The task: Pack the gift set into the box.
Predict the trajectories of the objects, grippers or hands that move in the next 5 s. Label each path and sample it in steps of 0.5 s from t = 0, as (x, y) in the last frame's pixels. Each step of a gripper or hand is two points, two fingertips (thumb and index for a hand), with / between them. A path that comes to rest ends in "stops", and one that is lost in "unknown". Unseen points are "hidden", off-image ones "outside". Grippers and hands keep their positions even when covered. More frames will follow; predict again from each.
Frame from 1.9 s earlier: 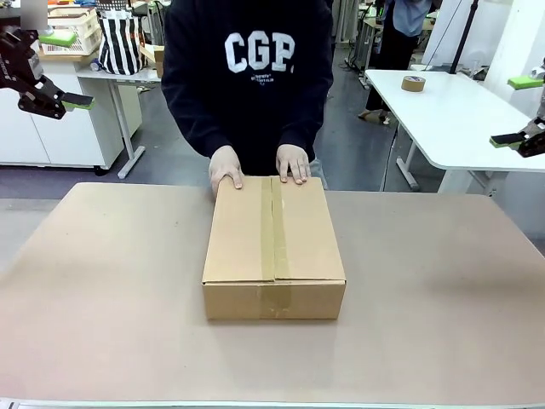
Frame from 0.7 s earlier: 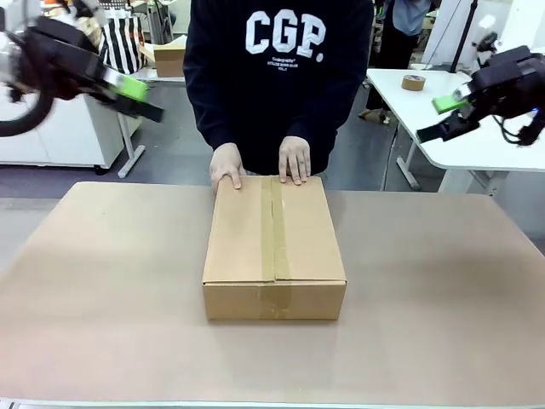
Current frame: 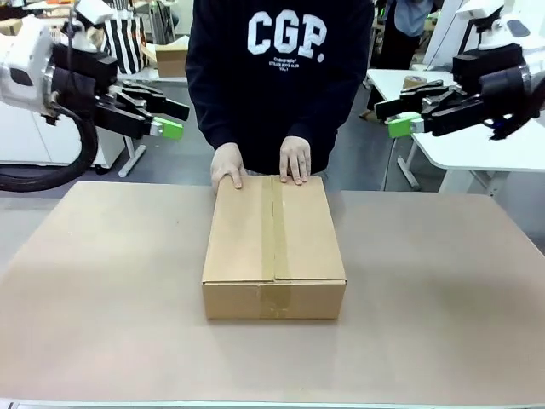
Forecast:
hand on the left: (238, 187)/(215, 192) (238, 187)/(215, 192) (238, 187)/(215, 192) (238, 187)/(215, 192) (238, 187)/(215, 192) (238, 187)/(215, 192) (238, 187)/(215, 192) (238, 187)/(215, 192) (240, 177)/(215, 181) outside (307, 170)/(296, 179)
hand on the right: (282, 170)/(284, 181) (281, 170)/(283, 182) (281, 170)/(283, 182) (281, 170)/(283, 181) (282, 170)/(283, 182) (281, 170)/(283, 182) (282, 170)/(283, 182) (281, 170)/(284, 182) (287, 174)/(298, 180) (314, 144)/(320, 149) (346, 122)/(351, 127)
robot's left gripper: (181, 134)/(188, 113) (197, 149)/(201, 124) (225, 242)/(230, 210) (226, 243)/(231, 211) (233, 250)/(237, 218) (240, 254)/(243, 223) stops
robot's right gripper: (373, 114)/(386, 128) (329, 136)/(356, 166) (303, 200)/(321, 227) (304, 201)/(318, 228) (295, 219)/(302, 243) stops

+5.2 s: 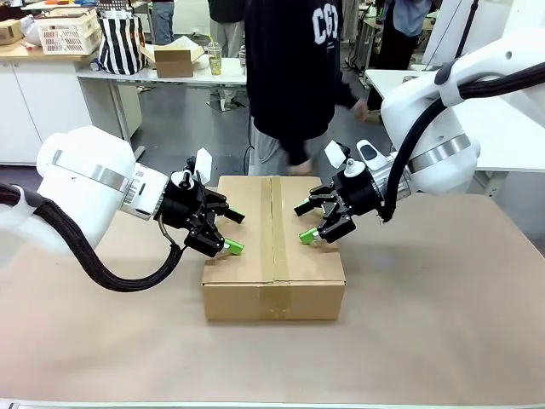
roll of brown packing tape: (413, 84) (413, 84) (404, 54) (320, 68) (310, 92) (298, 106) (282, 117) (271, 129) (272, 140) (275, 147) (276, 151)
hand on the left: (307, 170)/(296, 179) (324, 160)/(316, 171) (328, 140)/(327, 156) (317, 32)/(328, 44) (313, 63)/(314, 73) (301, 81)/(301, 90) (287, 97)/(290, 108) (277, 140)/(286, 154) (281, 231)/(291, 247) (285, 301)/(294, 318) (282, 320)/(289, 339)
hand on the right: (359, 114)/(364, 120) (404, 81)/(416, 80) (384, 56)/(404, 55) (324, 53)/(319, 68) (317, 79)/(313, 87) (307, 90)/(301, 98) (285, 95)/(288, 110) (269, 103)/(279, 122) (269, 115)/(281, 133) (273, 123)/(286, 139) (273, 129)/(287, 144)

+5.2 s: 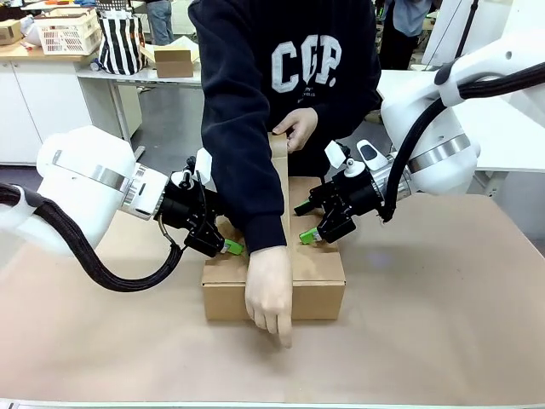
roll of brown packing tape: (277, 153) (275, 154) (274, 154) (272, 154) (272, 151) (274, 153) (275, 158) (275, 164) (290, 161) hidden hidden
hand on the left: (280, 327)/(287, 347) (287, 300)/(288, 322) (294, 272)/(289, 297) (299, 247)/(290, 274) (298, 235)/(289, 260) (294, 222)/(288, 243) (290, 204)/(286, 223) (286, 187)/(283, 206) (279, 177)/(282, 195) (274, 177)/(282, 192) outside
hand on the right: (273, 131)/(287, 146) (272, 132)/(286, 147) (272, 133)/(285, 148) (271, 133)/(284, 148) (271, 132)/(284, 146) (272, 135)/(285, 148) (273, 145)/(285, 157) (272, 153)/(284, 164) (284, 145)/(297, 158) outside outside

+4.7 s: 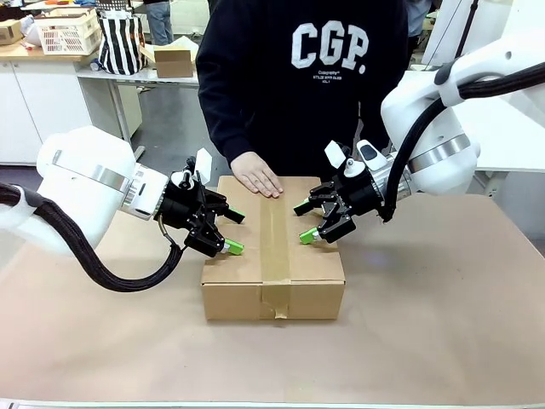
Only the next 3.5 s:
robot's left gripper: (242, 251)/(244, 220) (242, 251)/(244, 220) (242, 251)/(244, 220) (242, 251)/(244, 220) (240, 243)/(243, 218) (185, 190)/(183, 196) (188, 191)/(182, 198) (140, 166)/(127, 199)
robot's right gripper: (295, 216)/(300, 240) (295, 216)/(300, 240) (295, 216)/(300, 240) (295, 216)/(300, 240) (299, 218)/(303, 237) (299, 218)/(303, 237) (301, 219)/(303, 236) (309, 212)/(311, 222)

